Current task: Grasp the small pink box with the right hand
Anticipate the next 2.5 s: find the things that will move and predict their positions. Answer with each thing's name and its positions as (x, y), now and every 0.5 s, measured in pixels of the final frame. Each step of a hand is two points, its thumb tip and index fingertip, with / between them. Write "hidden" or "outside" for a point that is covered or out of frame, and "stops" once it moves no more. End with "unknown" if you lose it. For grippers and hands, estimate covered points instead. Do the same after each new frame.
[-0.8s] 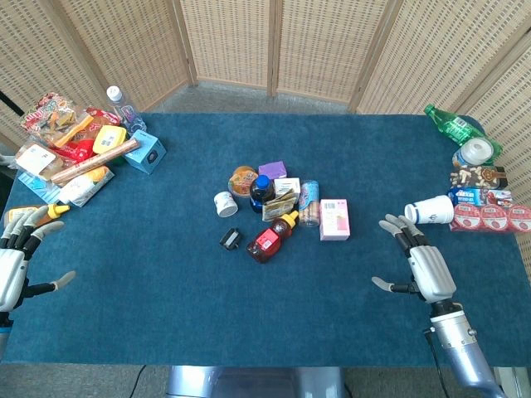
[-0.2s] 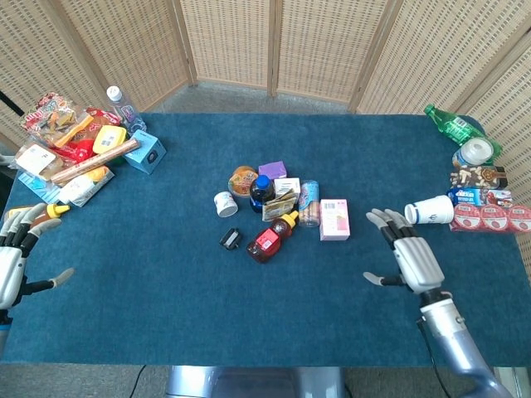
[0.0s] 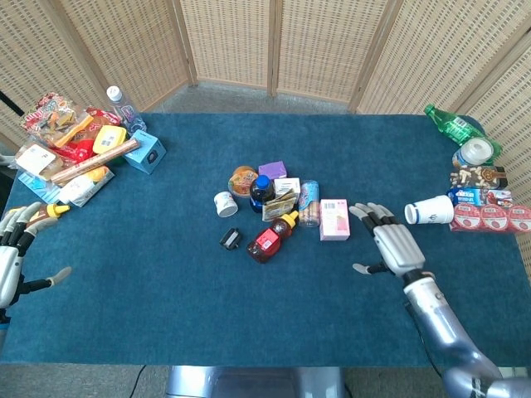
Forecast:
right robot hand: (353, 266)/(349, 208) (342, 247)/(335, 193) (335, 245)/(326, 193) (332, 241)/(326, 190) (335, 238)/(331, 190) (337, 235)/(334, 191)

